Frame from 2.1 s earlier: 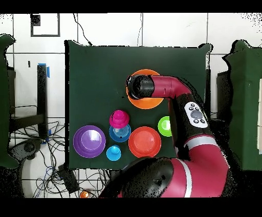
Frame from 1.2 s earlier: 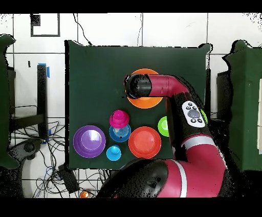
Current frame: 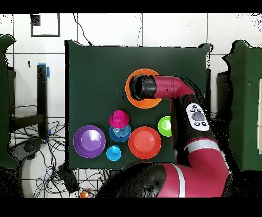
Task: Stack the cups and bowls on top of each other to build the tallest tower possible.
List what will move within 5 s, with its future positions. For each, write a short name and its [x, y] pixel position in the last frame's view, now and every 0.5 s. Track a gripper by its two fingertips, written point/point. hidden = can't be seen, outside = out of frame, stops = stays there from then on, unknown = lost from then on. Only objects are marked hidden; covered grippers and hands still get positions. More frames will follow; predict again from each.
gripper: [141, 83]/[141, 83] [142, 86]/[142, 86] [142, 87]/[143, 87] [139, 86]/[139, 86] [138, 85]/[138, 85] [139, 86]/[142, 87] [140, 84]/[148, 87] [141, 85]/[149, 87] [147, 85]/[156, 88] [162, 83]/[171, 87] [171, 79]/[179, 83]

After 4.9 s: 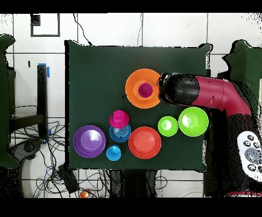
large orange bowl: [145, 88] [145, 88] [145, 88] [145, 88] [145, 92] [144, 94] stops
magenta cup: [145, 90] [145, 90] [145, 90] [145, 90] [145, 93] stops
gripper: [169, 79]/[178, 83] [170, 83]/[178, 86] [158, 95]/[166, 98] [149, 102]/[157, 104] [149, 109]/[156, 111] [155, 118]/[163, 120] [161, 123]/[169, 125] [162, 121]/[170, 123] [161, 118]/[164, 118] [162, 116]/[162, 116] [159, 117]/[159, 117]

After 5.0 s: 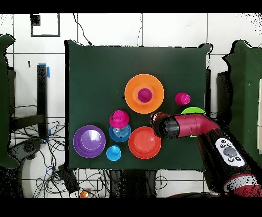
red bowl: [145, 142] [145, 142] [145, 142] [145, 142] [145, 142] [145, 142] [145, 142] [145, 142] [144, 143] [140, 143] [138, 141]
small green bowl: hidden [169, 130] [169, 130] [169, 130] [169, 130] [169, 131] [169, 131] hidden [168, 132] [162, 129] [160, 126]
small blue bowl: [120, 132] [120, 132] [120, 132] [120, 132] [120, 132] [120, 132] [120, 132] [120, 132] [120, 132] [117, 130] [114, 127]
clear ribbed cup: [120, 128] [120, 128] [120, 128] [120, 128] [120, 128] [120, 128] [120, 128] [120, 128] [120, 128] [118, 126] [115, 124]
gripper: [160, 117]/[160, 117] [154, 117]/[162, 118] [155, 117]/[162, 118] [157, 117]/[165, 118] [157, 117]/[164, 118] [152, 121]/[159, 122] [150, 123]/[158, 124] [158, 125]/[166, 126] [164, 131]/[172, 132] [144, 133]/[151, 132] [146, 135]/[149, 135]

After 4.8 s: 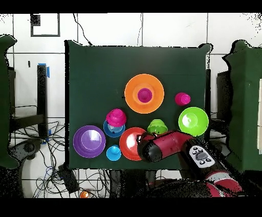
red bowl: [136, 144] [143, 138] [153, 128] [170, 110] [185, 90] [188, 62] [170, 44] [156, 47] [164, 41] [164, 43] [153, 50]
small green bowl: [157, 127] [163, 124] [167, 122] hidden [167, 117] stops
gripper: [144, 134]/[148, 133] [154, 134]/[156, 134] [167, 129]/[167, 129] [185, 114]/[185, 114] [205, 95]/[205, 95] [212, 65]/[212, 65] [193, 46]/[193, 46] [177, 47]/[177, 47] [185, 43]/[185, 43] [187, 43]/[187, 43] [171, 52]/[171, 52]

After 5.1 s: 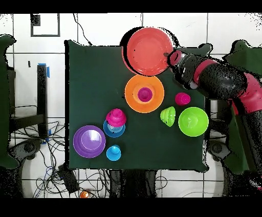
red bowl: [150, 52] [143, 55] [147, 70] [156, 80] [160, 86] [156, 90] [154, 95] [154, 107] [162, 123] [168, 131] [166, 114]
gripper: [168, 53]/[168, 53] [160, 55]/[160, 55] [165, 71]/[165, 71] [175, 84]/[175, 84] [177, 90]/[177, 90] [173, 94]/[173, 94] [172, 98]/[172, 98] [174, 111]/[174, 111] [181, 127]/[181, 127] [187, 134]/[187, 134] [184, 118]/[184, 118]

